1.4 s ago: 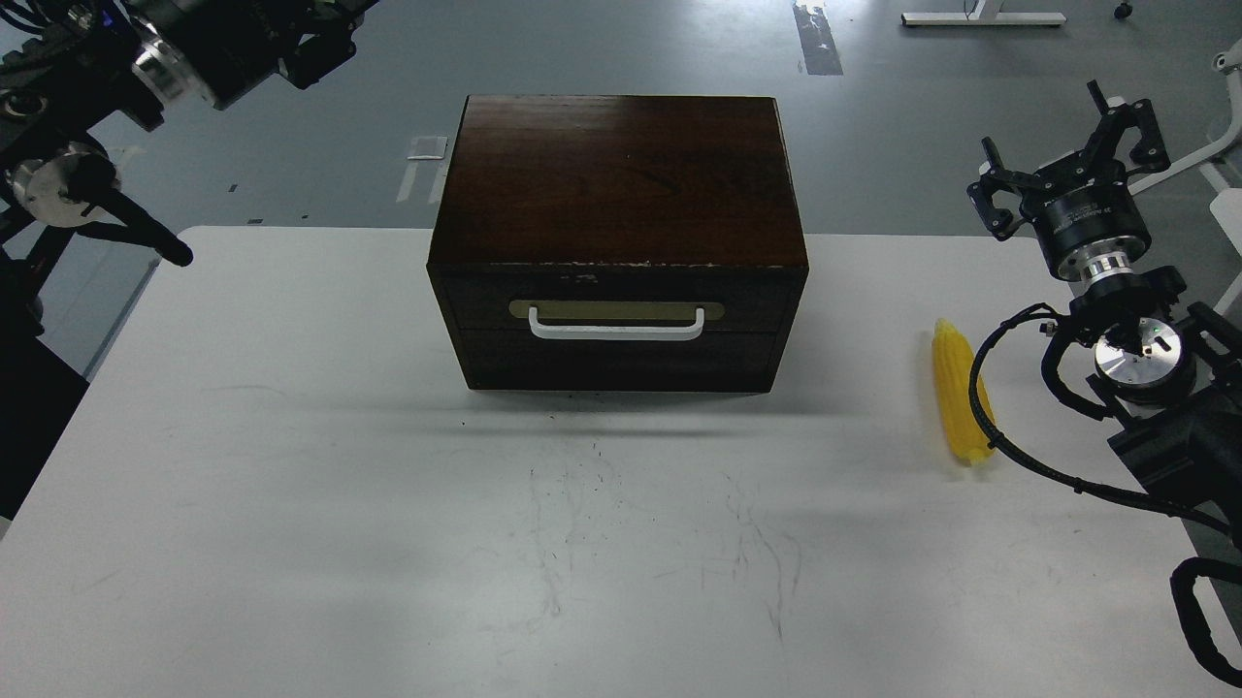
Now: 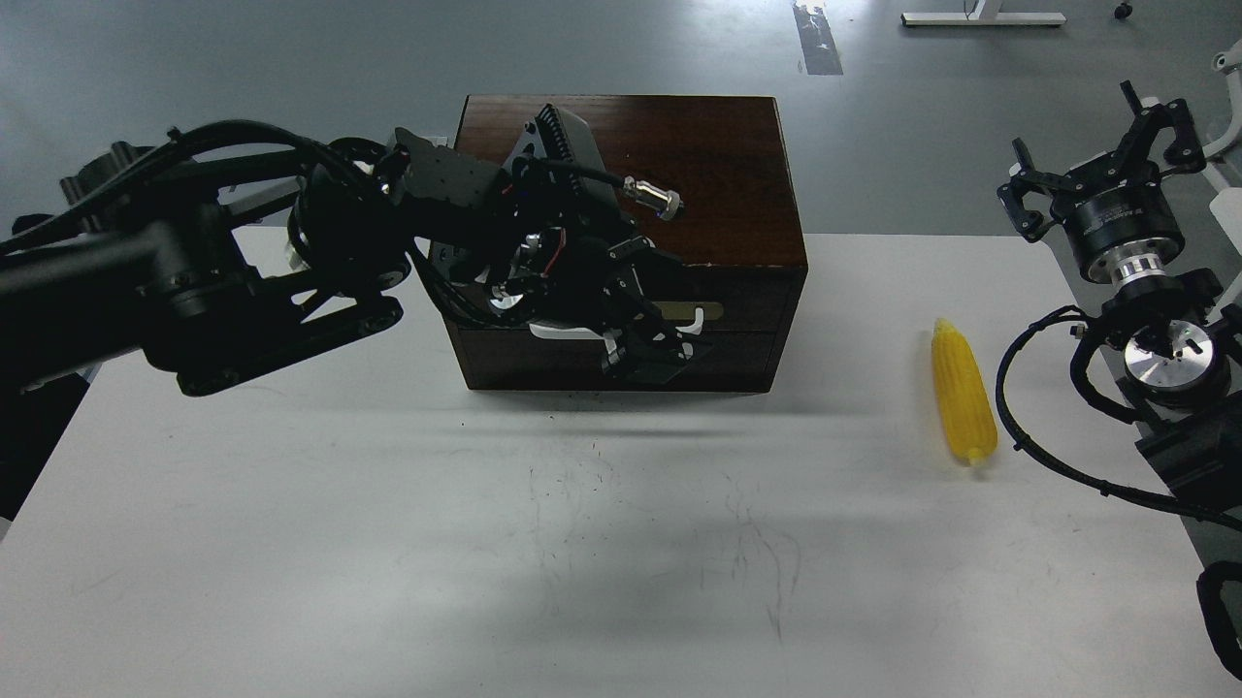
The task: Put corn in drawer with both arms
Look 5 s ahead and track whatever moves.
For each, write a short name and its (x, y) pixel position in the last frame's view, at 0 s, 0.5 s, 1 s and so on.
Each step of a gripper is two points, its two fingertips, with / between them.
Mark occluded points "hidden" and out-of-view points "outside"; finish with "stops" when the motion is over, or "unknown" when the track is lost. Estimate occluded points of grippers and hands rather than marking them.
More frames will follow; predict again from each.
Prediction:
dark wooden drawer with white handle: (617, 301) (617, 301) (617, 301) (617, 303) (617, 324) (617, 344) stops
robot's left gripper: (693, 354)/(670, 287) (647, 372)/(630, 312) (626, 384)/(611, 324) (619, 387)/(610, 345) (640, 452)/(636, 405) (632, 472)/(629, 423) (624, 486)/(621, 399) (665, 390)/(630, 320) outside outside/(271, 15) (120, 46)/(212, 119)
robot's right gripper: (1124, 91)/(1024, 143) (1131, 97)/(1031, 147) (1133, 97)/(1033, 148) (1135, 97)/(1035, 147) (1144, 96)/(1042, 146) (1148, 96)/(1046, 147) (1150, 96)/(1048, 147) (1189, 104)/(1095, 169) (1124, 67)/(1088, 152) (970, 164)/(1013, 210) (968, 270)/(1032, 296)

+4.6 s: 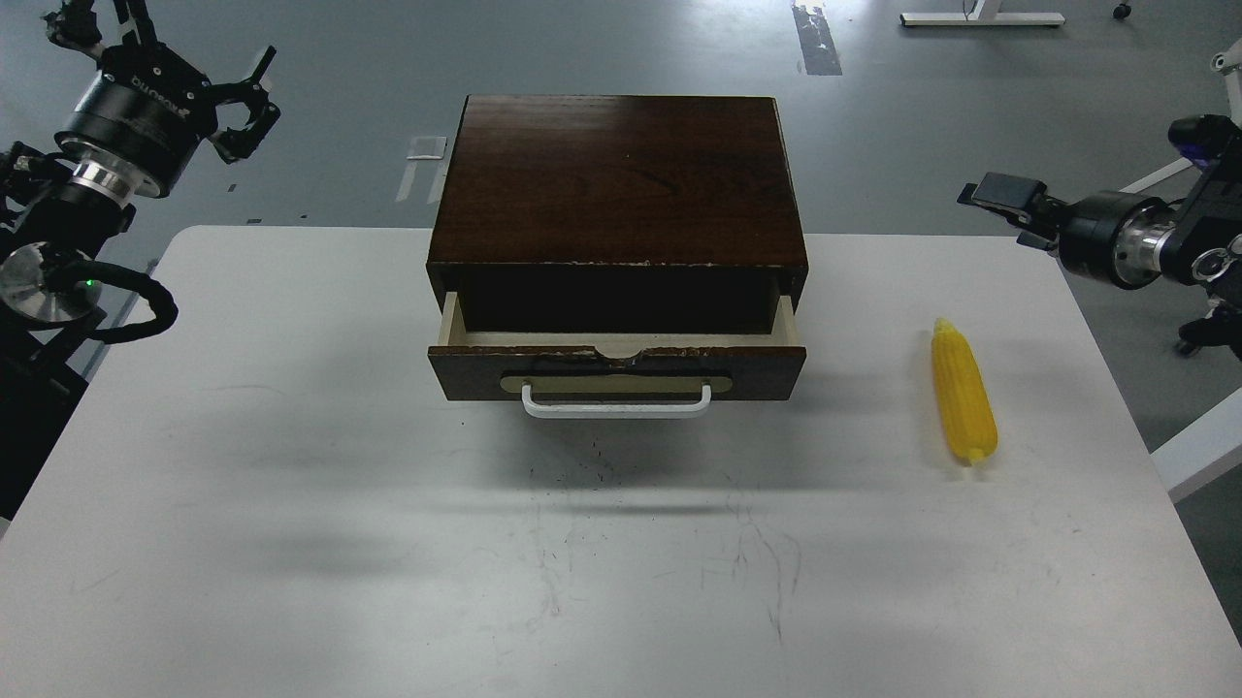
yellow corn cob: (963, 392) (963, 392) (963, 392) (925, 257) (882, 69) (633, 126) (574, 235) (588, 287) (583, 303) (578, 318) (592, 327)
robot's left gripper: outside/(263, 41) (109, 61)/(198, 133) (92, 76)/(178, 148) (111, 78)/(191, 152) (129, 81)/(205, 156) (129, 74)/(207, 150) (128, 61)/(208, 138) (128, 61)/(208, 138) (117, 61)/(198, 139) (117, 61)/(197, 139) (128, 62)/(208, 140)
robot's right gripper: (968, 188)/(1019, 228) (963, 288)/(1028, 312) (947, 369)/(978, 379) (956, 338)/(956, 338) (882, 33)/(882, 33) (605, 122)/(605, 122) (562, 244)/(562, 244) (577, 313)/(589, 269) (574, 323)/(599, 239) (550, 145)/(615, 88) outside

